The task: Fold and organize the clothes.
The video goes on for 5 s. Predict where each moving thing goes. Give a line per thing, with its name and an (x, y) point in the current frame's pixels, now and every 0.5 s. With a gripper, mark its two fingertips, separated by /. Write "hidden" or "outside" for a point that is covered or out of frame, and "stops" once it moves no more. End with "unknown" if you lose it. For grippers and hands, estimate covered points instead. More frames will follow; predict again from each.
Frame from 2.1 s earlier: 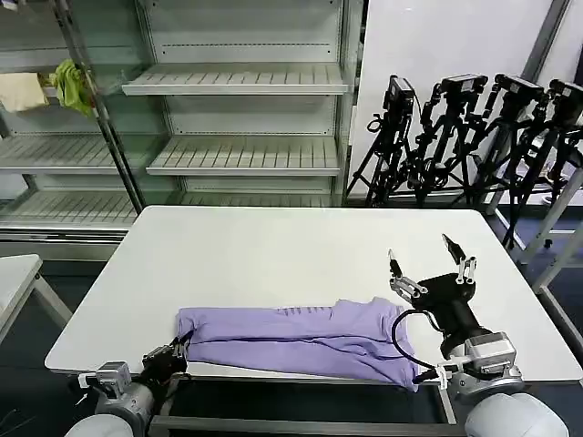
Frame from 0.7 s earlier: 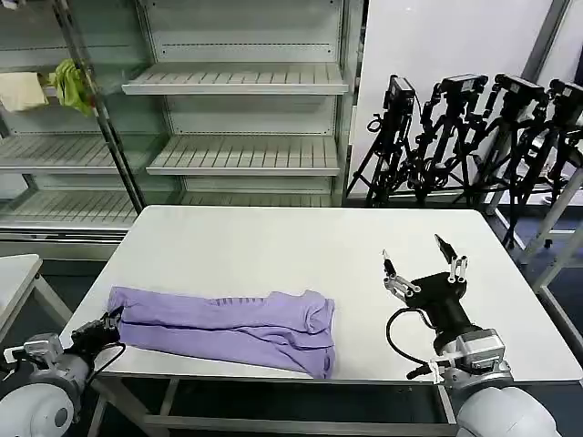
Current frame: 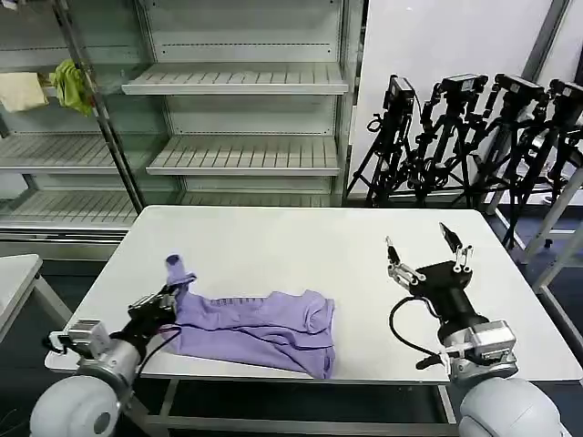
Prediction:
purple shirt: (251, 329) (264, 328) (270, 327) (275, 330) stops
robot's left gripper: (173, 277)/(173, 277) (222, 279)/(222, 279) (261, 285)/(262, 285) (286, 300)/(286, 300) (292, 302)/(299, 303) (283, 301)/(314, 307) (273, 295)/(305, 302) (217, 289)/(248, 289) (202, 307)/(231, 304) (208, 319)/(237, 316) (224, 321)/(235, 320)
robot's right gripper: (392, 236)/(437, 223) (399, 229)/(445, 217) (405, 227)/(451, 217) (405, 229)/(451, 219) (403, 230)/(450, 220) (403, 231)/(450, 221) (398, 230)/(445, 219) (388, 228)/(434, 216) (386, 224)/(434, 211) stops

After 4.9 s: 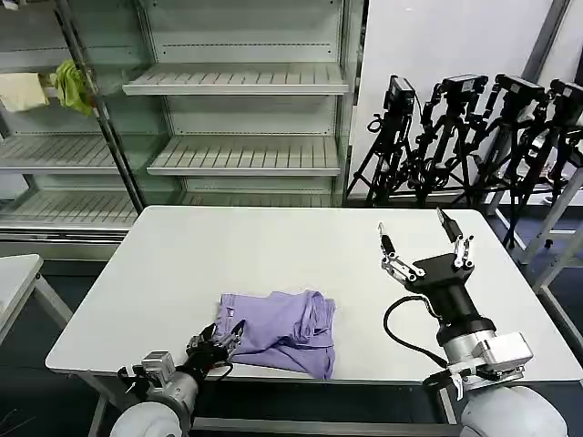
purple shirt: (277, 332) (278, 332) (268, 329) (216, 313) (144, 292) (161, 295) (179, 298) (205, 296) (223, 293) stops
robot's left gripper: (221, 321)/(237, 320) (228, 322)/(231, 321) (222, 315)/(222, 315) (179, 299)/(179, 299) (106, 272)/(107, 272) (77, 232)/(78, 232) (169, 273)/(169, 273) (246, 300)/(247, 300) (253, 290)/(282, 298) (238, 263)/(270, 269) (188, 236)/(224, 238)
robot's right gripper: (386, 223)/(435, 209) (386, 224)/(436, 210) (388, 222)/(439, 208) (387, 219)/(436, 205) (387, 218)/(436, 205) (395, 217)/(445, 205) (400, 225)/(451, 213) (409, 232)/(459, 222) (406, 234)/(456, 224) (402, 236)/(450, 226) (374, 248)/(415, 241)

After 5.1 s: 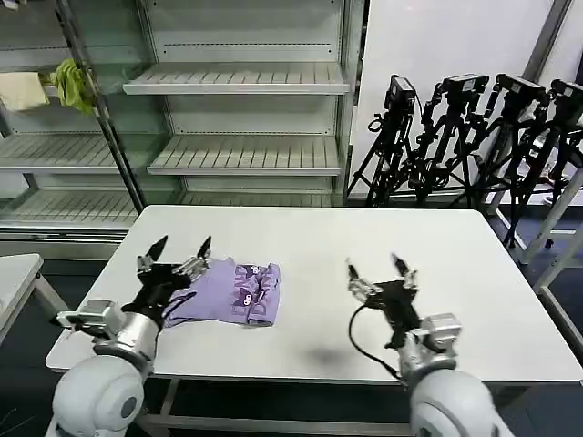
purple shirt: (225, 292) (225, 292) (225, 292) (225, 292) (225, 292) (226, 292) (240, 294) (271, 296) (303, 297) (323, 297) (324, 298)
robot's left gripper: (177, 235)/(213, 236) (139, 241)/(179, 238) (129, 245)/(169, 242) (120, 248)/(161, 244) (117, 248)/(159, 244) (116, 249)/(158, 245) (119, 249)/(160, 245) (128, 249)/(169, 246) (134, 250)/(174, 247) (137, 251)/(177, 247) (142, 251)/(181, 249)
robot's right gripper: (361, 253)/(399, 247) (282, 275)/(314, 270) (241, 290)/(273, 285) (240, 293)/(271, 288) (251, 294)/(278, 291) (271, 292)/(271, 292) (284, 290)/(284, 290) (315, 295)/(315, 295) (354, 293)/(354, 293) (366, 287)/(398, 287) (386, 270)/(422, 267)

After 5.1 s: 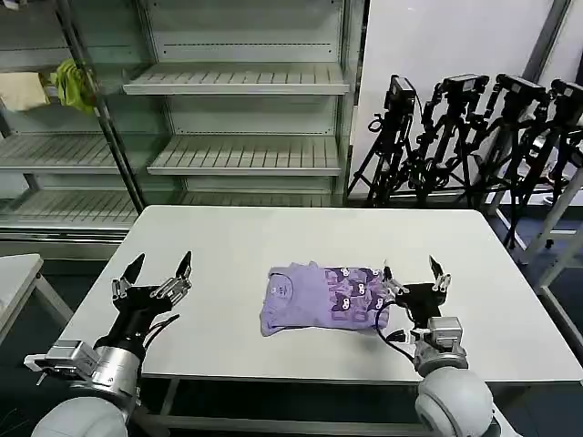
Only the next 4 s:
robot's left gripper: (142, 252)/(182, 249) (149, 251)/(190, 252) (157, 243)/(198, 247) (154, 238)/(195, 241) (150, 236)/(192, 239) (147, 235)/(189, 237) stops
robot's right gripper: (389, 263)/(425, 259) (393, 240)/(434, 232) (409, 230)/(454, 222) (426, 227)/(473, 219) (427, 224)/(475, 216) (422, 226)/(469, 218) (414, 228)/(458, 218) (410, 227)/(454, 217) (409, 225)/(453, 216)

